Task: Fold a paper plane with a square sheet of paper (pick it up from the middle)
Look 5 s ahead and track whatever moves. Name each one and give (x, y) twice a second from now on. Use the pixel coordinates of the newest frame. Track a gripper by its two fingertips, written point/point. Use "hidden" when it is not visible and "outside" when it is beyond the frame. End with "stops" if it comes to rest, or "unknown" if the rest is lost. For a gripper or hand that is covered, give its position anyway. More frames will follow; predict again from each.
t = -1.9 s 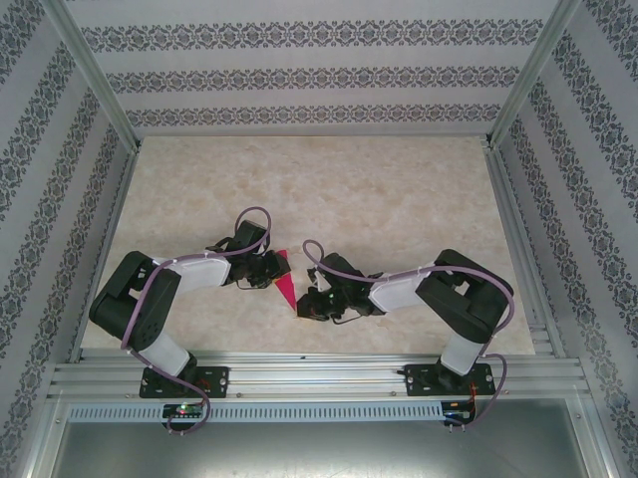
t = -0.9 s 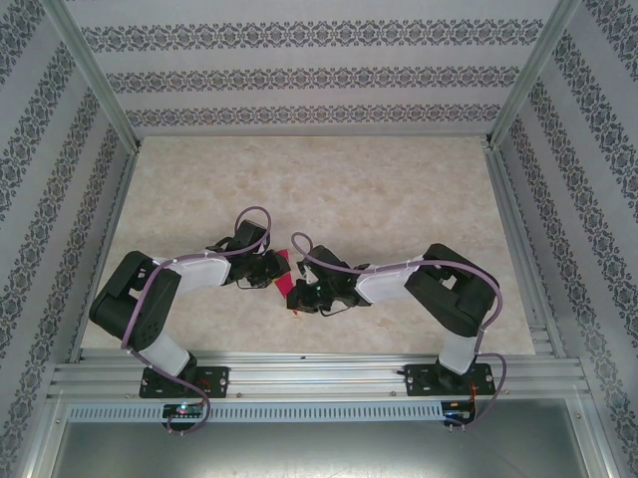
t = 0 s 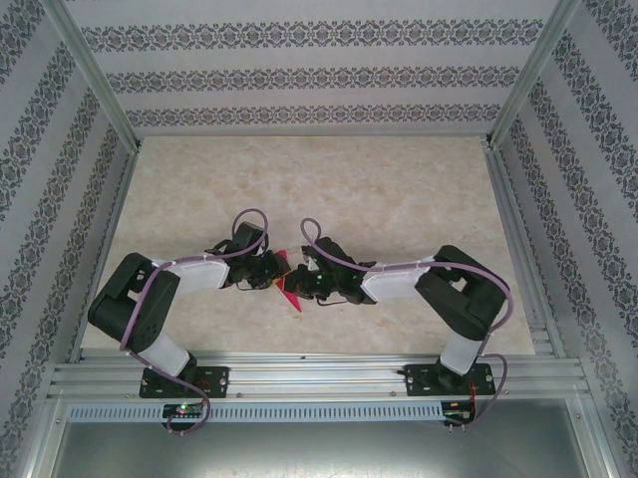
robot's left gripper: (282, 276)/(288, 271) (280, 277)/(288, 271) (276, 259)/(285, 255) (275, 274)/(283, 270) (269, 272)/(276, 268) (248, 262)/(255, 257) (258, 260)/(265, 256) (274, 279)/(280, 276) (261, 271)/(267, 267) (244, 261)/(250, 255) (271, 274)/(279, 269)
robot's right gripper: (284, 287)/(285, 288) (288, 296)/(288, 296) (292, 298)/(292, 298) stops

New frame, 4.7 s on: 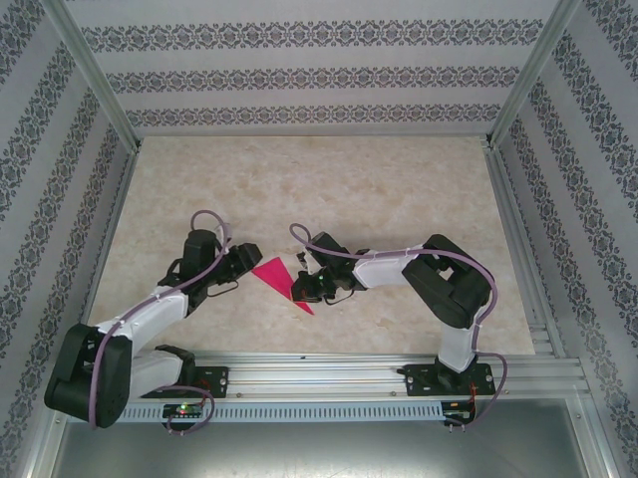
robot's left gripper: (255, 257)/(262, 253) (272, 277)/(280, 273) (273, 277)/(279, 273) (272, 277)/(278, 274) (272, 277)/(278, 274) (272, 277)/(278, 273) (272, 276)/(278, 272) (254, 263)/(260, 258) (260, 258)/(268, 253) (276, 270)/(286, 265) (271, 281)/(290, 276)
robot's right gripper: (294, 300)/(294, 300) (290, 300)/(290, 300) (284, 295)/(284, 295) (288, 303)/(288, 303) (312, 321)/(312, 321) (287, 288)/(287, 288) (288, 298)/(288, 298) (289, 300)/(290, 300) (288, 300)/(288, 300) (302, 291)/(305, 292) (308, 293)/(314, 296)

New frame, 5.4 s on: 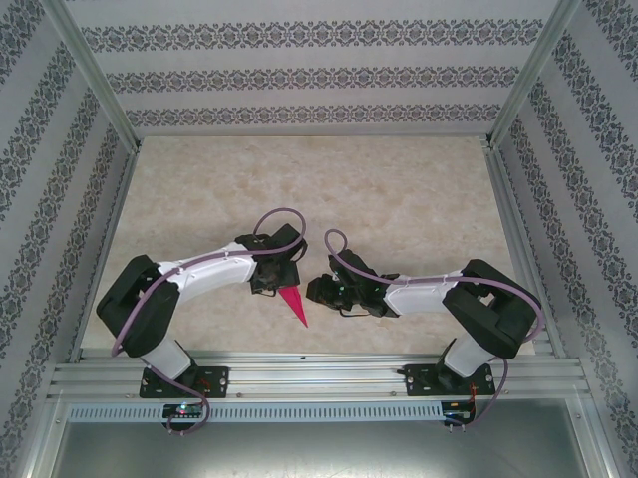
robot's left gripper: (266, 284)/(290, 280) (263, 284)/(279, 281) (256, 290)/(268, 287) stops
robot's right gripper: (308, 293)/(315, 296) (302, 293)/(310, 295) (293, 293)/(302, 295) (290, 295)/(299, 298) (287, 299)/(295, 300) (284, 297)/(292, 297) (284, 299)/(295, 298) (283, 299)/(296, 298) (283, 300)/(297, 298) (286, 303)/(301, 300) (289, 301)/(301, 298)

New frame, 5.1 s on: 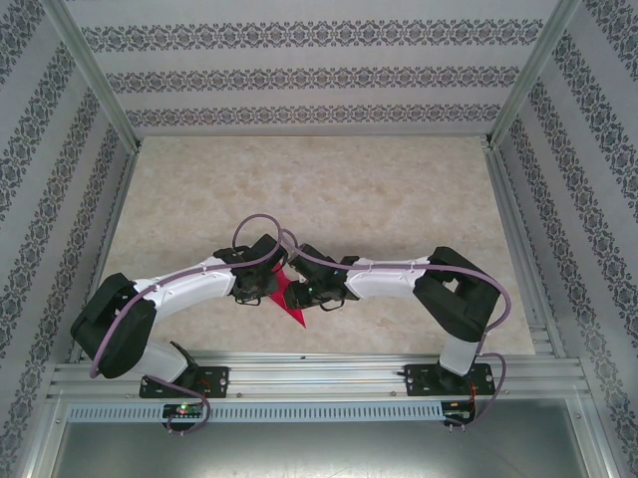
red folded paper plane: (284, 292) (286, 290) (298, 280) (328, 260) (325, 264) (323, 266) (324, 266) (324, 267) (325, 267) (324, 261) (319, 246)
robot's left gripper: (259, 289)/(266, 287) (259, 289)/(266, 287) (266, 285)/(277, 282) stops
robot's right gripper: (290, 301)/(300, 299) (295, 299)/(297, 298) (308, 289)/(309, 289) (335, 269)/(335, 269) (330, 272)/(331, 271) (322, 273)/(335, 270) (317, 274)/(335, 270) (320, 273)/(334, 270) (322, 274)/(334, 271) (328, 273)/(332, 272) (322, 252)/(325, 252)

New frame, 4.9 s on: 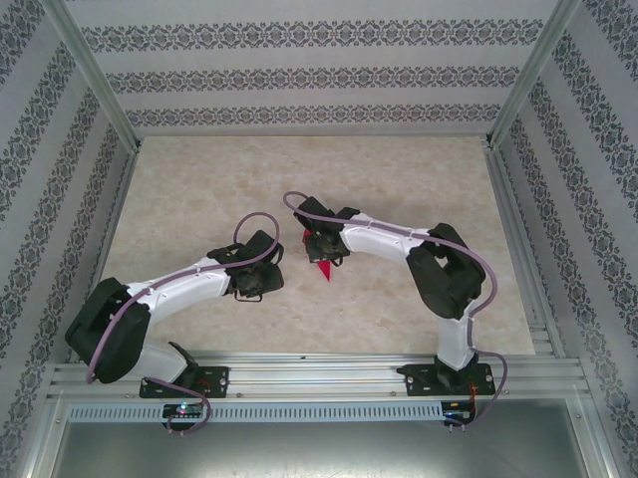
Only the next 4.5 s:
robot's left gripper: (261, 285)/(276, 281) (260, 284)/(275, 280) (256, 280)/(271, 276) (233, 258)/(249, 253) (206, 251)/(238, 240) (172, 238)/(208, 224) (170, 232)/(205, 225) (180, 230)/(215, 227) stops
robot's right gripper: (322, 253)/(325, 253) (320, 254)/(328, 254) (315, 245)/(330, 245) (364, 222)/(389, 225) (421, 226)/(455, 234) (430, 233)/(463, 238) (416, 221)/(447, 222) stops

